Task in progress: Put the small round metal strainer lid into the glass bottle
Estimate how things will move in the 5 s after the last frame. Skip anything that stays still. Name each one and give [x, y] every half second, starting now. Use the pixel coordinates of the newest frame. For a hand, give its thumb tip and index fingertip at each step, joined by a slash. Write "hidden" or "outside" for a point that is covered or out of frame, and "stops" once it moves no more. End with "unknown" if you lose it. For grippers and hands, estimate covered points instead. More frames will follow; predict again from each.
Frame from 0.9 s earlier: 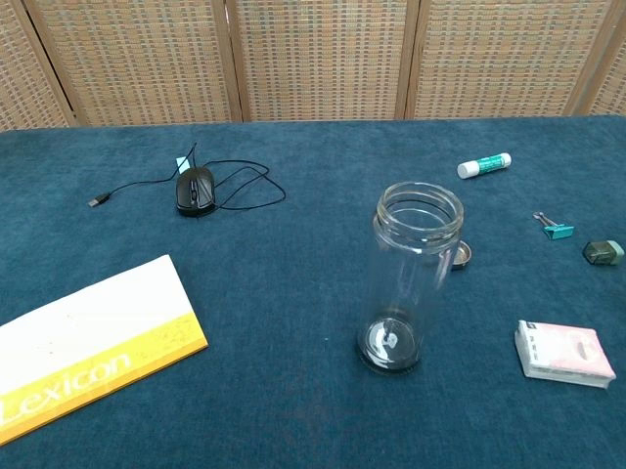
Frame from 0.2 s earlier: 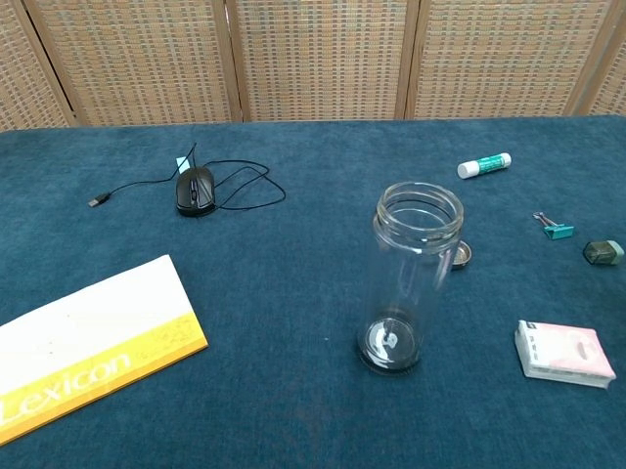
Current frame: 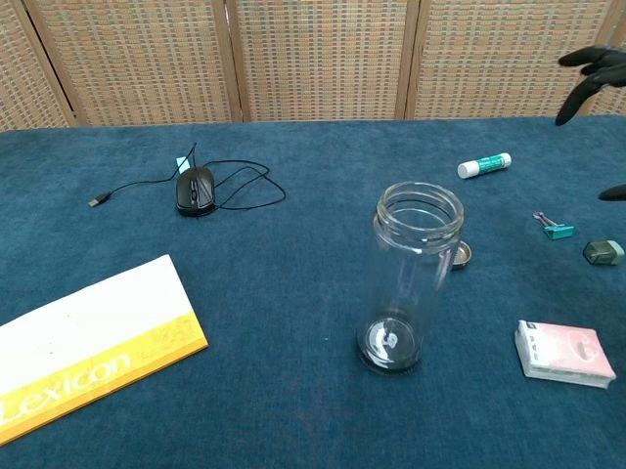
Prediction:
round metal strainer lid: [453, 254] [453, 254] [453, 254] [453, 254] [453, 254] [453, 254] [451, 245] [456, 195] [501, 96] [508, 168] [469, 204]
five-fingered robot hand: [600, 196]/[559, 123] [473, 206]/[462, 180] [469, 234]/[461, 211] [465, 244]/[454, 224] [460, 248]/[451, 235] [459, 250]/[453, 242] [460, 242]/[452, 235] [460, 186]/[462, 179] [504, 77]/[510, 69] [509, 147]/[515, 138] [470, 182]/[475, 173]

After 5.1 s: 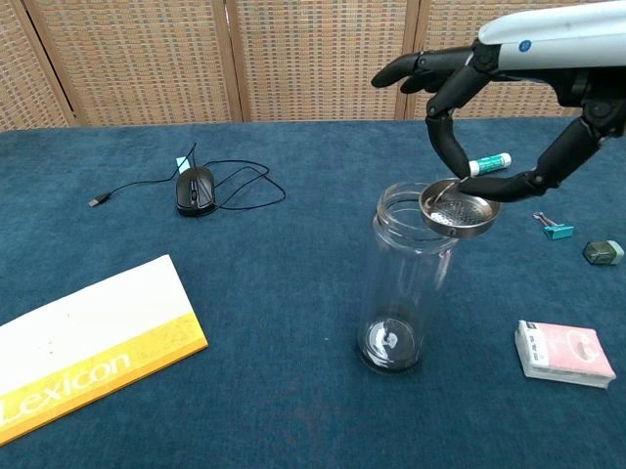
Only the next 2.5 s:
round metal strainer lid: [460, 208] [432, 192] [432, 192] [417, 224] stops
five-fingered robot hand: [460, 186]/[465, 177] [433, 174]/[438, 164] [431, 174]/[436, 165] [455, 211]/[352, 72] [487, 167]/[381, 14] outside

